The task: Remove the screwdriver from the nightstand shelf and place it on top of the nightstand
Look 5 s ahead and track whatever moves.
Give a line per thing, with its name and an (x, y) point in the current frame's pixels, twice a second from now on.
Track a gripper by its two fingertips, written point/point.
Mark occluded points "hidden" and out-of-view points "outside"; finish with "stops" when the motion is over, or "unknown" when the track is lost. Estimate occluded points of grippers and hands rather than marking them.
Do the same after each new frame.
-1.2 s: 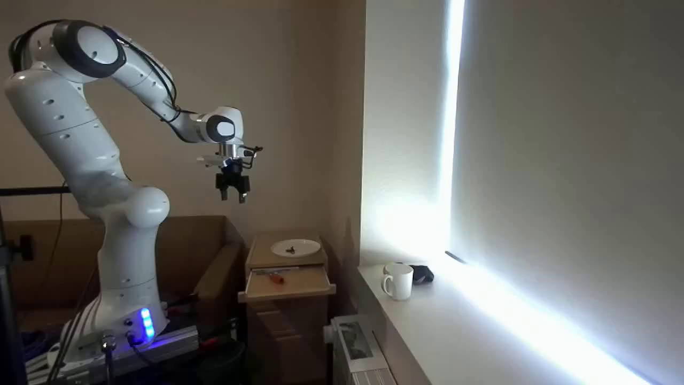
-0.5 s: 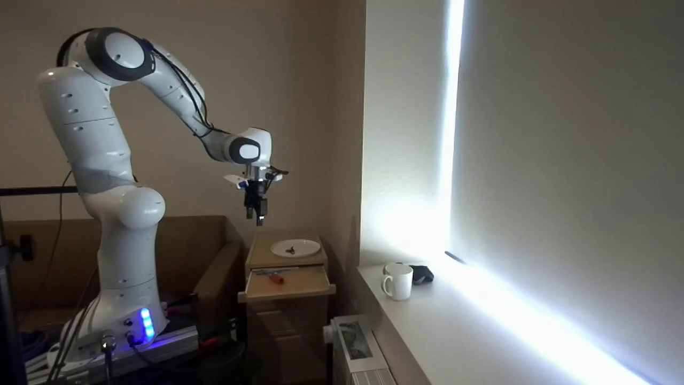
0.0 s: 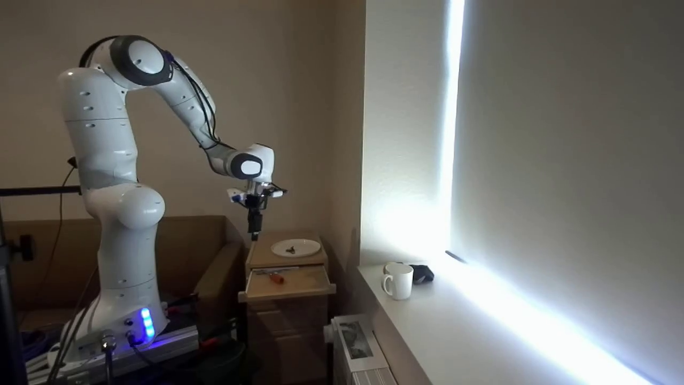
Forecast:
orange-handled screwdriver: (275, 277) (275, 277) (275, 277) (275, 277) (275, 277) (275, 277) (275, 277) (274, 277) (271, 271) (267, 266) (251, 247)
gripper: (255, 240)/(251, 233) (252, 250)/(258, 243) (254, 255)/(263, 248) (260, 261)/(275, 255) (264, 268)/(282, 262) (264, 275)/(283, 270) (269, 280)/(287, 275) (269, 284)/(284, 280) (274, 284)/(281, 282) (268, 277)/(275, 276) (250, 247)/(256, 245)

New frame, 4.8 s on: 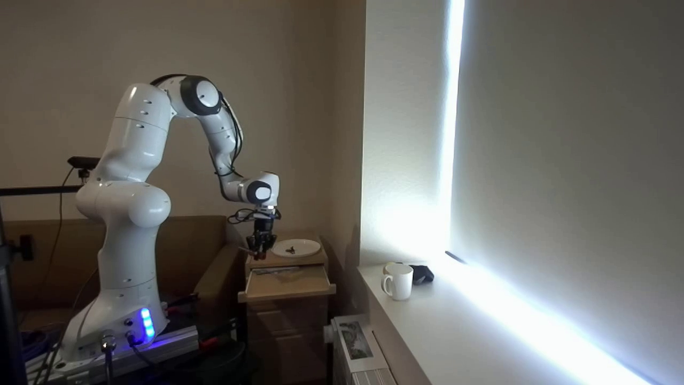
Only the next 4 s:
orange-handled screwdriver: (255, 253) (244, 238) (244, 235) (249, 235) (253, 236) (258, 243) (262, 249) (261, 253) (264, 255)
gripper: (258, 260)/(264, 259) (240, 238)/(247, 236) (242, 243)/(249, 242) (248, 239)/(254, 238) (252, 243)/(259, 243) (257, 250)/(263, 249) (260, 256)/(266, 255) (259, 259)/(265, 258) (254, 259)/(267, 259)

